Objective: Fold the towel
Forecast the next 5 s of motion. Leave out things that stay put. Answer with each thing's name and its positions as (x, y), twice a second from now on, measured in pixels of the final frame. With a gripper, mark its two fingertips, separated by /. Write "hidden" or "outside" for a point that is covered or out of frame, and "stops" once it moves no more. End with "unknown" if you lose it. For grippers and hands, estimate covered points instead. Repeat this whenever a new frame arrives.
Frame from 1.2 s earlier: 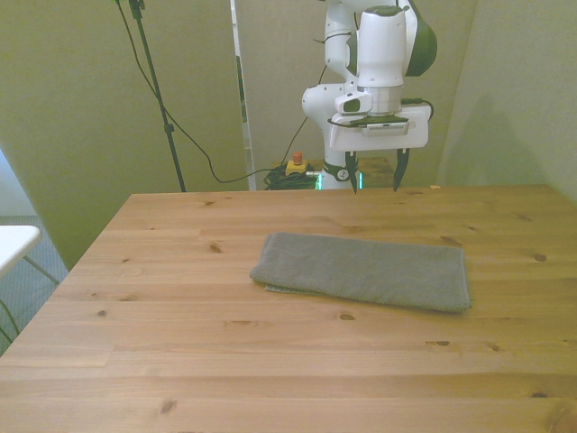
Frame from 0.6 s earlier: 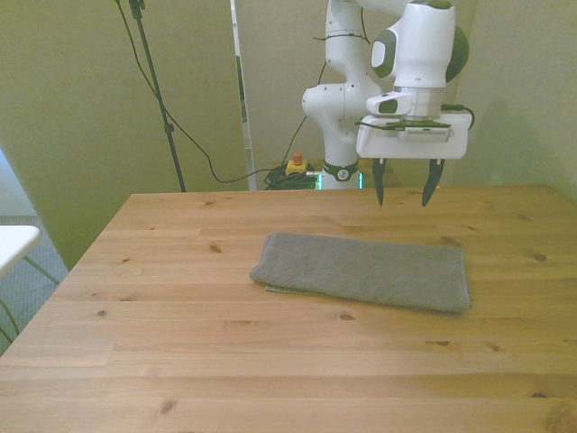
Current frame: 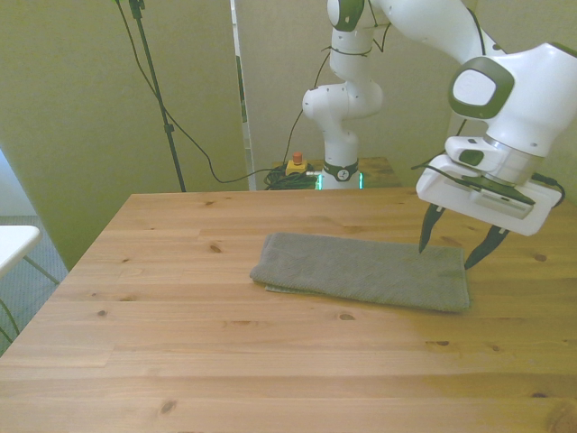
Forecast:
gray towel: (363, 271) (363, 271) (363, 271) (363, 271) (362, 271) (362, 270) (362, 269) (359, 264) (345, 258) (327, 255) (314, 253)
gripper: (424, 249)/(467, 265) (454, 252)/(489, 273) (447, 253)/(480, 275) (432, 254)/(463, 277) (415, 255)/(447, 278) (415, 262)/(438, 278) (423, 269)/(430, 274) (426, 253)/(426, 253) (395, 226)/(395, 226) (349, 218)/(349, 218) (314, 213)/(315, 213)

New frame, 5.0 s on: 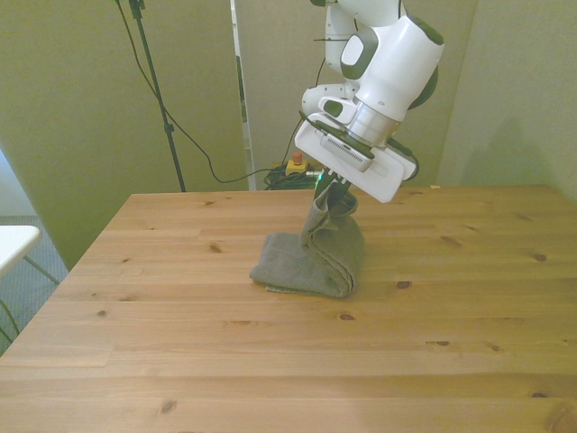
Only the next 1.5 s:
gray towel: (314, 253) (306, 255) stops
gripper: (314, 213)/(315, 213) (298, 219)/(298, 220) (293, 216)/(297, 219) (299, 194)/(314, 203)

